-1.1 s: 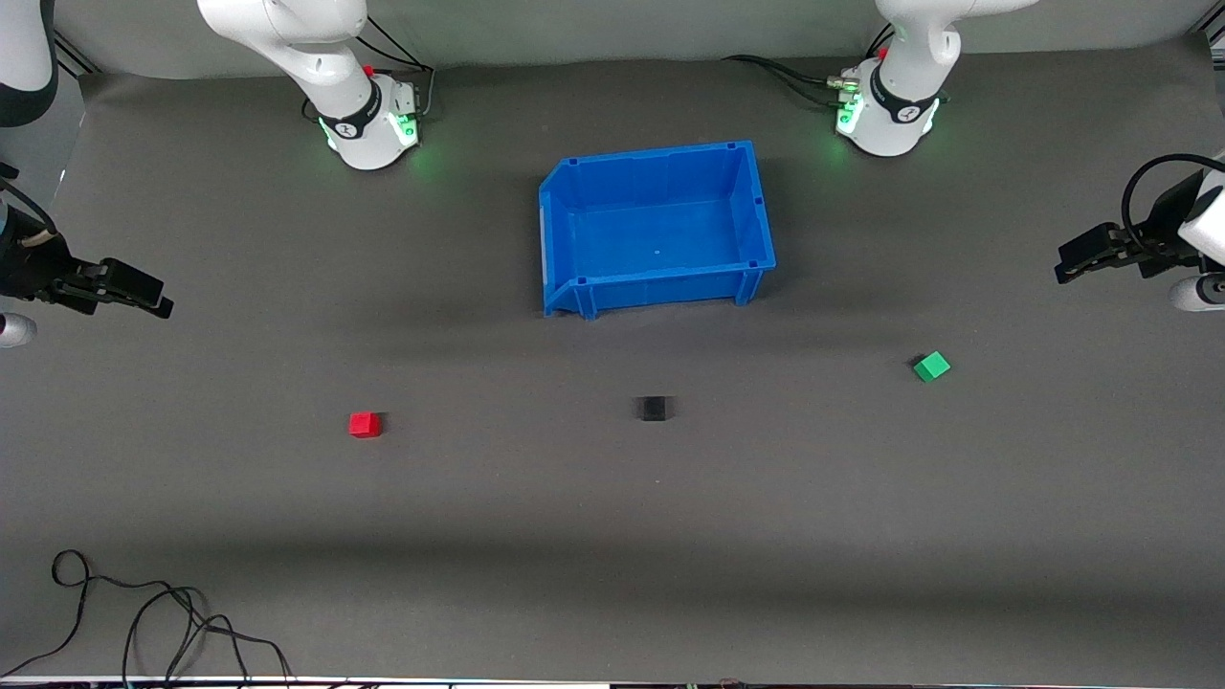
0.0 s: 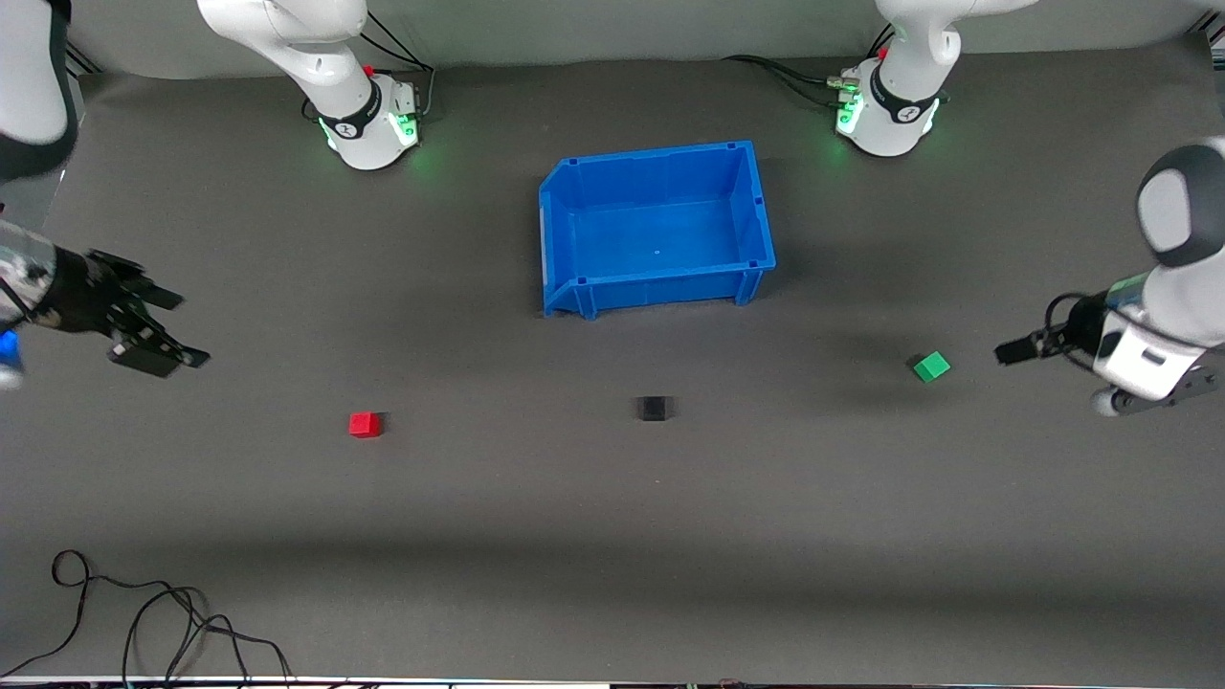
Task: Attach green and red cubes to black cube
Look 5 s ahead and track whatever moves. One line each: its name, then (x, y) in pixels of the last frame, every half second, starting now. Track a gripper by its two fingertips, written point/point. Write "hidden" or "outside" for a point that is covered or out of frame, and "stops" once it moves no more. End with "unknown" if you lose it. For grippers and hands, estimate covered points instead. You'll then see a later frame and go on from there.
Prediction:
red cube: (366, 425) (366, 425) (366, 425) (365, 428) (364, 431) (409, 429) (495, 421) (580, 414) (621, 407) (630, 403) (633, 402)
green cube: (932, 366) (932, 366) (928, 366) (914, 375) (899, 386) (857, 393) (793, 397) (728, 401) (700, 409) (687, 410) (681, 405)
robot's left gripper: (998, 356)/(1057, 340) (942, 395)/(986, 374) (915, 377)/(948, 355) (923, 373)/(939, 363) (921, 390)/(934, 375) (847, 410)/(853, 390) (786, 427)/(785, 406) (713, 417)/(711, 396) (694, 422)/(692, 402) (682, 419)/(680, 399) (674, 414)/(672, 394)
robot's right gripper: (180, 306)/(204, 359) (270, 363)/(276, 418) (330, 396)/(326, 448) (356, 406)/(351, 455) (361, 417)/(358, 447) (368, 430)/(365, 452) (492, 430)/(488, 453) (585, 414)/(583, 435) (622, 396)/(623, 417) (620, 398)/(622, 418) (630, 392)/(633, 412)

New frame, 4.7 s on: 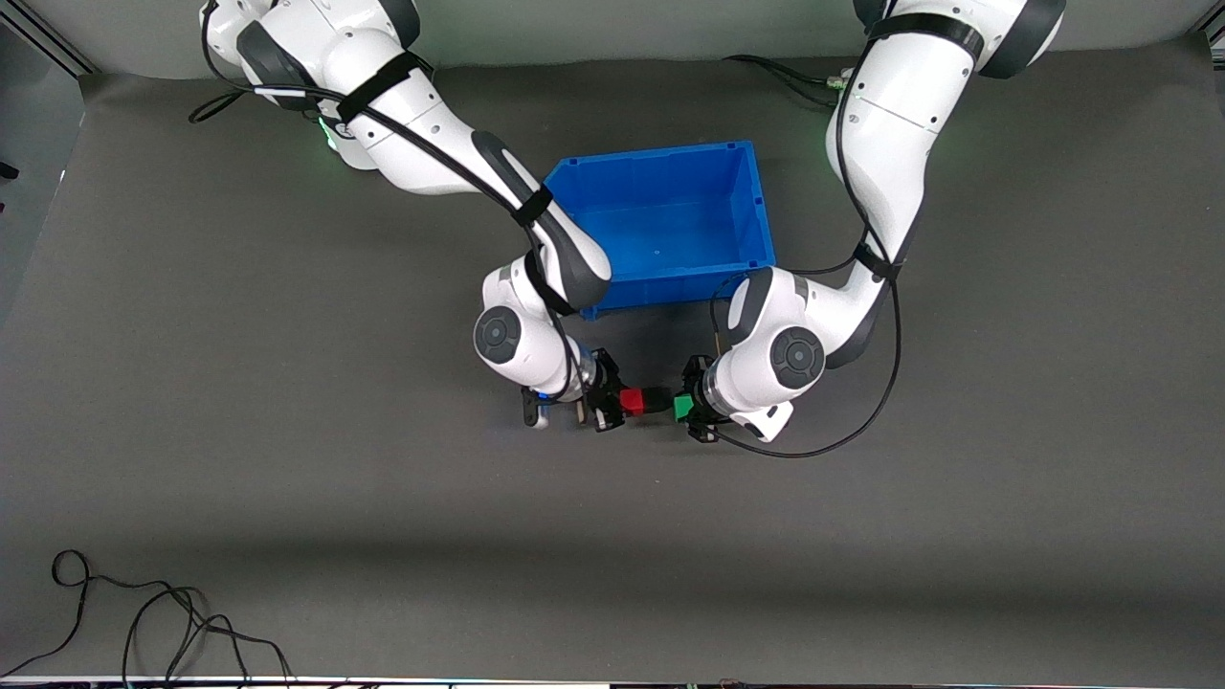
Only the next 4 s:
robot's left gripper: (680, 418)/(678, 398) (674, 413)/(672, 393) (670, 413)/(667, 390) (723, 444)/(722, 390) (840, 438)/(857, 382) (969, 399)/(1017, 358) (1022, 317)/(1090, 295) (1040, 303)/(1116, 291) (1043, 298)/(1121, 291)
robot's right gripper: (624, 394)/(627, 414) (630, 393)/(633, 413) (627, 393)/(631, 436) (535, 406)/(541, 463) (367, 375)/(399, 426) (211, 338)/(268, 367) (83, 317)/(151, 324) (85, 313)/(156, 313) (89, 312)/(159, 312)

